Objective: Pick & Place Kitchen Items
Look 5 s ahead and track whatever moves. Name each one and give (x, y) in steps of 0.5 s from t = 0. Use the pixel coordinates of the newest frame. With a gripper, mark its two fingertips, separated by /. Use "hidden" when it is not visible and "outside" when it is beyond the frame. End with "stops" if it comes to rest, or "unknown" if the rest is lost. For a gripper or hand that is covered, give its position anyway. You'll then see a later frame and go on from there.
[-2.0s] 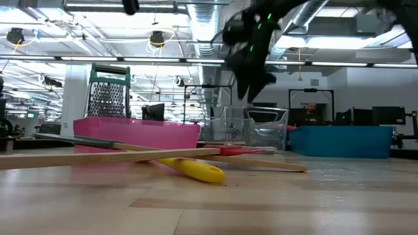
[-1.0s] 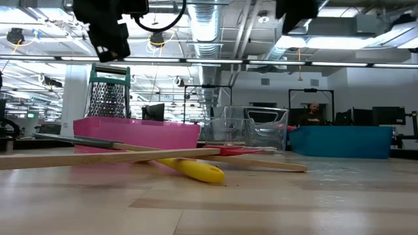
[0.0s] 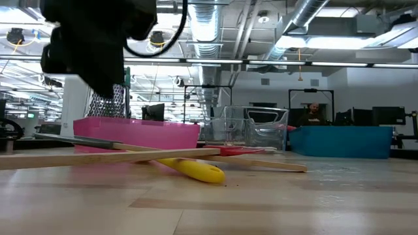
red spatula with wooden handle: (127, 156) (127, 156) (127, 156) (127, 156) (127, 156) (127, 156) (137, 146) (196, 5) hidden hidden hidden
gray spatula with wooden handle: (163, 152) (163, 152) (163, 152) (163, 152) (163, 152) (163, 152) (171, 153) (175, 149) stops
robot's left gripper: (114, 104)/(122, 94) (128, 140)/(137, 132) (138, 148)/(148, 139) (141, 150)/(161, 129) (134, 171)/(155, 153) (134, 183)/(148, 172) (147, 158)/(151, 155) outside outside outside outside

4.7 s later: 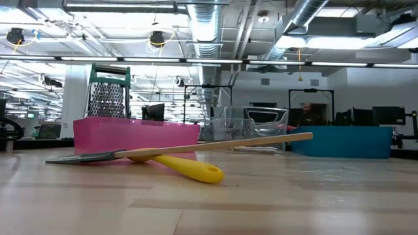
red spatula with wooden handle: hidden hidden hidden hidden hidden (132, 17) (133, 58) (129, 82) (122, 96) (115, 109) (112, 119)
robot's left gripper: outside outside outside outside outside outside (144, 60)/(147, 59) (123, 90)/(125, 89) (113, 105)/(115, 104) (113, 118)/(115, 117) (118, 120)/(121, 119)

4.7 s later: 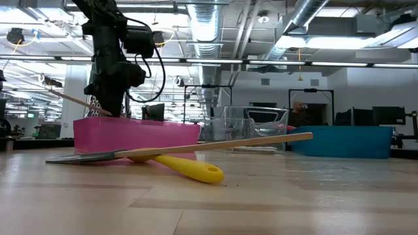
red spatula with wooden handle: (112, 115) (112, 122) (112, 127) stops
gray spatula with wooden handle: (175, 149) (175, 149) (175, 149) (175, 149) (175, 149) (176, 150) (178, 151) (178, 151) (178, 151) (177, 151) (200, 115)
robot's left gripper: (116, 118)/(119, 117) (119, 118)/(122, 117) (123, 109)/(129, 105) (117, 41)/(120, 29) (112, 26)/(114, 11) (109, 19)/(109, 2) stops
robot's right gripper: outside outside outside outside (225, 52)/(235, 68) (221, 149)/(236, 153) (197, 113)/(218, 126) (204, 136)/(223, 140) (200, 134)/(220, 139) (217, 171)/(234, 167) (223, 161)/(227, 161)

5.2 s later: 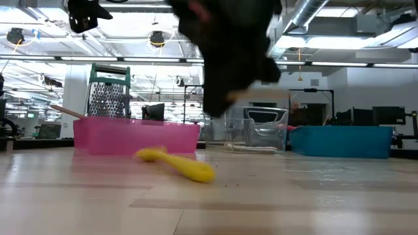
robot's left gripper: (112, 16)/outside outside outside outside outside outside outside outside outside outside outside
robot's right gripper: (210, 116)/(215, 118) (205, 6)/(209, 11) outside outside outside outside outside outside outside outside outside

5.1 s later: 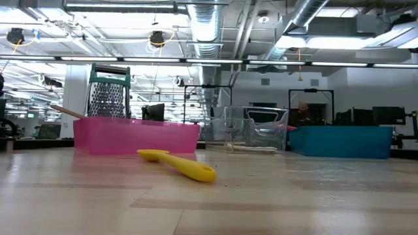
gray spatula with wooden handle: hidden hidden (161, 7) (153, 10) (159, 13) (163, 39) (129, 78) (112, 98) (107, 108) (111, 114) (114, 116)
robot's left gripper: outside outside outside (160, 3)/(162, 5) (150, 11)/(152, 13) (163, 51)/(164, 51) (119, 88)/(121, 88) (103, 104)/(104, 105) (98, 111)/(99, 111) (104, 113)/(106, 113) (108, 115)/(110, 115)

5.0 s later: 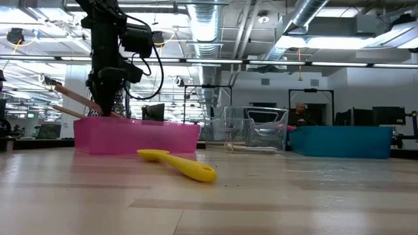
gray spatula with wooden handle: (114, 116) (111, 126) stops
yellow plastic spoon: (178, 164) (178, 164) (178, 164) (178, 164) (178, 164) (178, 164) (178, 164) (191, 161) (192, 133) (172, 48) (110, 121)
robot's left gripper: (108, 115)/(110, 115) (110, 115)/(112, 115) (115, 95)/(119, 92) (127, 28)/(128, 15) outside outside outside outside outside outside outside
robot's right gripper: outside outside outside outside (180, 29)/(202, 47) (165, 118)/(198, 128) (163, 159)/(199, 162) (179, 170)/(198, 170) (185, 145)/(189, 146) (193, 4)/(194, 5) outside

